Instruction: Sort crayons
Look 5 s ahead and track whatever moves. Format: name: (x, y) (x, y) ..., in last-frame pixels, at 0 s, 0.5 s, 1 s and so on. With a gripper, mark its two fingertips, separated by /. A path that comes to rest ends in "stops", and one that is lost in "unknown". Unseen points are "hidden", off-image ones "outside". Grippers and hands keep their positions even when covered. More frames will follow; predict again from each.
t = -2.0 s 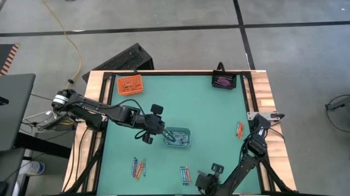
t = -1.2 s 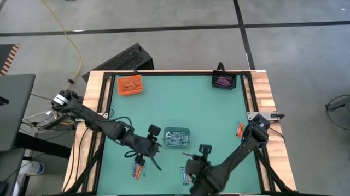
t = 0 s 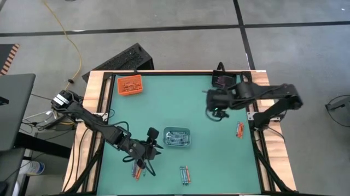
purple crayon: (207, 92) hidden hidden hidden hidden hidden hidden hidden (224, 82) stops
robot's left gripper: (163, 149)/(162, 153) (166, 149)/(164, 153) (166, 149)/(165, 153) (166, 149)/(165, 153) (166, 148)/(165, 152) (160, 148)/(158, 152) (147, 156)/(145, 160) (142, 161)/(141, 165) (138, 160)/(138, 164) (133, 159)/(134, 162) (132, 160)/(134, 163)
robot's right gripper: (215, 94)/(215, 94) (224, 88)/(224, 88) (225, 77)/(225, 77) (224, 76)/(224, 76) (226, 79)/(226, 78) (226, 76)/(229, 72) (223, 78)/(226, 74) (219, 94)/(222, 89) (216, 107)/(218, 103) (214, 112)/(216, 107) (215, 118)/(216, 113)

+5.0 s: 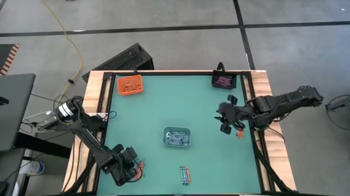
orange crayon: (138, 170) (138, 170) (138, 170) (139, 170) (149, 177) (154, 179) stops
orange crayon: (140, 171) (140, 171) (140, 171) (141, 171) (158, 181) (168, 186) stops
teal crayon: (144, 168) (144, 168) (144, 168) (144, 168) (166, 180) (174, 185) stops
robot's left gripper: (132, 160)/(134, 163) (134, 161)/(136, 165) (136, 163)/(138, 166) (137, 163)/(139, 166) (133, 160)/(135, 163) (134, 159)/(136, 162) (134, 155)/(136, 160) (130, 151)/(132, 155) (124, 144)/(127, 148) (118, 147)/(121, 151) (118, 151)/(121, 154)
robot's right gripper: (215, 118)/(216, 112) (215, 121)/(216, 116) (213, 124)/(214, 118) (213, 125)/(214, 119) (213, 125)/(214, 120) (213, 130)/(214, 124) (213, 132)/(213, 126) stops

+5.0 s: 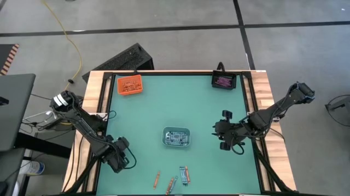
purple crayon: hidden hidden hidden hidden hidden hidden hidden (172, 129) (176, 132) (179, 135) (180, 136)
orange crayon: (170, 186) (170, 186) (170, 186) (170, 186) (170, 186) (168, 185) (162, 182) (158, 181) stops
robot's left gripper: (118, 151)/(121, 154) (119, 150)/(121, 153) (122, 150)/(124, 153) (123, 150)/(126, 153) (128, 153)/(129, 155) (141, 158)/(141, 158) (156, 146)/(156, 146) (176, 127)/(176, 127) (180, 135)/(180, 135) stops
robot's right gripper: (212, 134)/(213, 128) (212, 134)/(213, 128) (212, 134)/(213, 128) (212, 134)/(213, 128) (212, 133)/(213, 128) (212, 133)/(213, 127) (212, 133)/(212, 127) (201, 138)/(201, 131) (193, 136)/(192, 129) (179, 136)/(179, 129) (174, 137)/(174, 132)

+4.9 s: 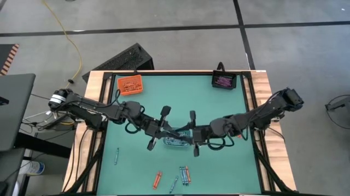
purple crayon: (180, 136) (180, 136) (184, 125) (190, 108) hidden hidden hidden hidden hidden hidden hidden
robot's left gripper: (179, 136)/(179, 136) (179, 136)/(179, 136) (181, 128)/(179, 134) (171, 121)/(169, 130) (160, 132)/(158, 139) (155, 136)/(153, 143) (149, 141)/(148, 149) (132, 145)/(132, 153) (114, 154)/(119, 159) (114, 156)/(118, 160) (119, 154)/(121, 157)
robot's right gripper: (174, 138)/(173, 132) (174, 135)/(174, 135) (175, 130)/(175, 130) (185, 111)/(185, 111) (207, 88)/(207, 88) (223, 78)/(223, 78) (223, 81)/(224, 79) (221, 78)/(224, 74) (215, 79)/(218, 75) (209, 84)/(211, 80) (204, 85)/(206, 80)

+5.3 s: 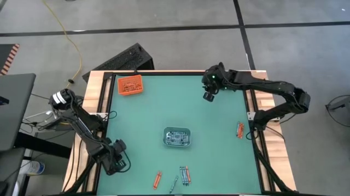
teal crayon: hidden hidden (143, 142) (155, 142) (167, 142) (174, 141) (174, 140) stops
robot's left gripper: (119, 154)/(120, 156) (126, 153)/(126, 153) (143, 142)/(143, 142) (161, 133)/(161, 133) (172, 134)/(172, 134) (177, 137)/(177, 137) (176, 137)/(175, 140) (171, 152)/(168, 157) (161, 163)/(158, 168) (149, 169)/(146, 174) (145, 173)/(143, 178)
robot's right gripper: (203, 87)/(204, 82) (199, 92)/(201, 87) (195, 108)/(195, 103) (184, 130)/(184, 124) (187, 138)/(187, 132) (198, 150)/(198, 144) (202, 156)/(203, 151) (199, 165)/(200, 160) (185, 176)/(185, 170) (168, 181)/(166, 175) (164, 178)/(161, 173)

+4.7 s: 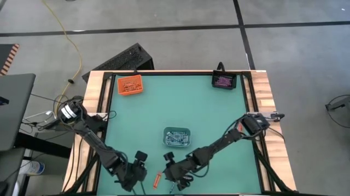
robot's left gripper: (146, 171)/(144, 176) (144, 173)/(142, 178) (147, 175)/(145, 180) (153, 172)/(153, 178) (157, 171)/(157, 177) (157, 170)/(158, 175) (154, 168)/(155, 171) (154, 169)/(154, 169) (156, 160)/(156, 160) (158, 165)/(158, 167) (148, 165)/(146, 171)
robot's right gripper: (166, 179)/(163, 174) (163, 178)/(160, 173) (163, 176)/(160, 172) (175, 177)/(173, 174) (181, 181)/(180, 177) (183, 182)/(181, 178) (184, 184)/(182, 180) (185, 185)/(183, 181) stops

